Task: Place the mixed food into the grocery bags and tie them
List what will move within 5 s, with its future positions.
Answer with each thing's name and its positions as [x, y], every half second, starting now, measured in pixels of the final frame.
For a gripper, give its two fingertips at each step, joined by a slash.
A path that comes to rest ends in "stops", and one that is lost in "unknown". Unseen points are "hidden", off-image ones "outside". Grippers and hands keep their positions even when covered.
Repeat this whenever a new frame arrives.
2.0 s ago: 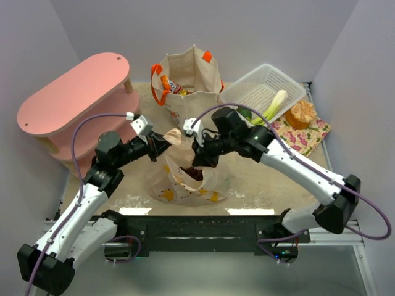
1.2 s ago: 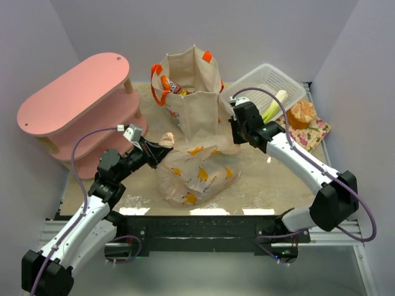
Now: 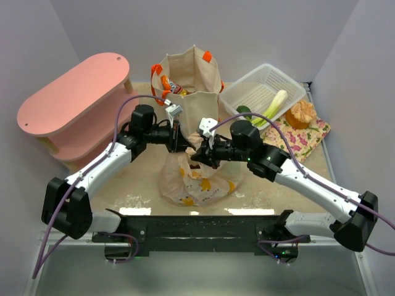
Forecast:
robot's left gripper: [195, 149]/[195, 149] [195, 152]/[196, 154] [188, 145]/[193, 158] [181, 149]/[186, 167] [184, 144]/[188, 158] [187, 139]/[190, 149] [191, 145]/[191, 145] [189, 144]/[189, 144] [187, 143]/[187, 143] stops
robot's right gripper: [192, 157]/[192, 157] [186, 151]/[186, 151] [184, 153]/[184, 153] [188, 153]/[188, 152] [190, 149]/[190, 148] [189, 151]/[189, 151] [188, 155]/[191, 148] [202, 123]/[214, 108] [204, 136]/[207, 131] [189, 155]/[190, 155] [196, 158]/[196, 158]

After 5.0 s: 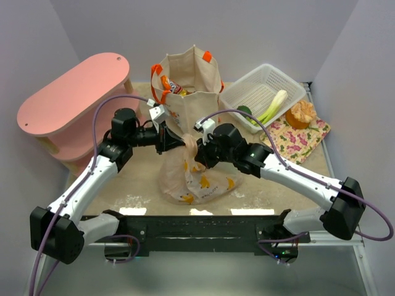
robot's left gripper: [185, 142]/[185, 142] [185, 147]/[185, 147] [179, 129]/[184, 145] [182, 123]/[191, 137] [188, 133]/[193, 142] [191, 142]/[191, 142] [193, 150]/[193, 150] [194, 150]/[194, 150] [194, 153]/[194, 153] [195, 156]/[195, 156] [197, 157]/[202, 164]
robot's right gripper: [196, 158]/[196, 158] [197, 150]/[197, 150] [193, 148]/[193, 148] [192, 149]/[192, 149] [192, 149]/[192, 149] [191, 155]/[202, 148] [198, 153]/[205, 154] [196, 150]/[199, 156] [193, 150]/[196, 157] [189, 147]/[192, 153] [194, 149]/[194, 149]

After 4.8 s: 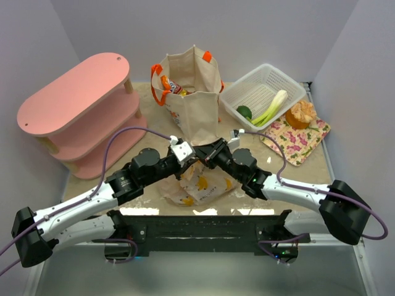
banana-print plastic bag: [199, 178] [203, 175] [205, 174] [207, 174] [210, 174] [210, 175] [211, 178] [211, 179] [212, 181] stops
robot's left gripper: [198, 159]/[198, 159] [196, 150]/[205, 167] [197, 157]/[206, 169] [205, 171]/[212, 181] [189, 144]/[202, 161] [201, 145]/[211, 159] [214, 156]/[214, 156] [210, 160]/[210, 160] [207, 166]/[207, 166] [210, 176]/[214, 182] [199, 157]/[204, 169]
robot's right gripper: [189, 148]/[190, 149] [205, 145]/[205, 146] [215, 147]/[215, 147] [218, 148]/[218, 148] [217, 141]/[218, 141] [210, 148]/[210, 148] [211, 150]/[212, 150] [213, 155]/[217, 154] [217, 156]/[217, 156] [212, 159]/[212, 159] [208, 161]/[208, 161]

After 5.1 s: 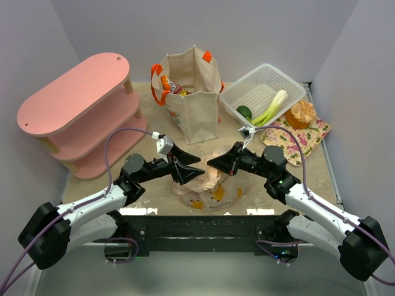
robot's left gripper: [200, 159]/[204, 170] [205, 163]/[206, 170] [205, 159]/[206, 165] [206, 163]/[206, 169] [207, 166]/[207, 166] [207, 166]/[207, 166] [208, 165]/[208, 165] stops
robot's right gripper: [208, 162]/[208, 162] [207, 165]/[207, 165] [206, 165]/[206, 165] [206, 165]/[206, 165] [206, 165]/[207, 165] [209, 168]/[214, 160] [223, 180]/[226, 174] [214, 195]/[219, 189] [212, 187]/[217, 180] [209, 189]/[214, 182] [210, 185]/[211, 183]

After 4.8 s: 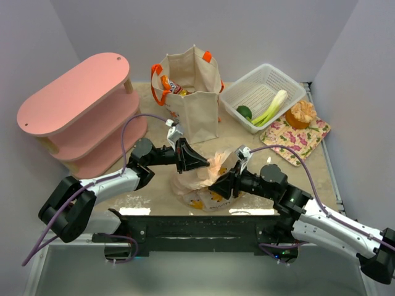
banana-print plastic bag: [208, 182] [208, 180] [209, 178] [206, 176] [206, 177] [206, 177] [206, 177] [207, 173] [211, 166] [224, 160] [227, 158]
robot's left gripper: [209, 163]/[209, 163] [208, 159]/[208, 159] [193, 143]/[193, 143] [177, 140]/[177, 140] [179, 145]/[179, 145] [181, 145]/[181, 145] [181, 145]/[181, 145] [178, 138]/[178, 138] [170, 135]/[170, 135] [149, 147]/[149, 147] [187, 145]/[197, 154]
robot's right gripper: [208, 187]/[213, 181] [212, 182]/[212, 182] [230, 171]/[230, 171] [234, 162]/[234, 162] [226, 164]/[238, 164] [216, 169]/[228, 163] [219, 165]/[219, 164] [231, 152]/[231, 152] [244, 132]/[244, 132] [272, 148]/[272, 148] [269, 131]/[269, 131]

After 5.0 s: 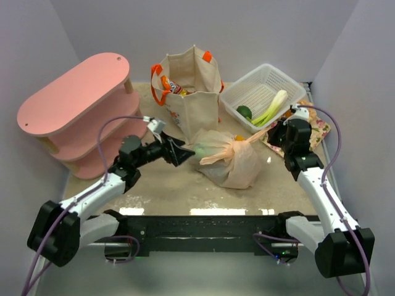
banana-print plastic bag: [227, 158] [227, 157] [226, 156] [225, 156] [219, 162] [217, 163] [216, 161] [207, 134] [190, 79] [184, 70] [185, 79]
robot's left gripper: [183, 142]/[193, 151] [203, 148]/[213, 160] [212, 165]/[212, 166] [193, 146]/[193, 146] [175, 164]/[175, 164] [160, 131]/[178, 138] [144, 127]/[164, 134] [128, 126]/[151, 130] [125, 127]/[148, 130] [128, 128]/[150, 132] [129, 128]/[151, 132]
robot's right gripper: [269, 131]/[270, 131] [265, 134]/[265, 134] [264, 134]/[265, 134] [262, 132]/[262, 132] [270, 146]/[271, 146] [214, 137]/[231, 125] [203, 166]/[218, 149] [213, 138]/[214, 137] [194, 32]/[195, 32] [196, 80]/[196, 80] [196, 85]/[196, 85]

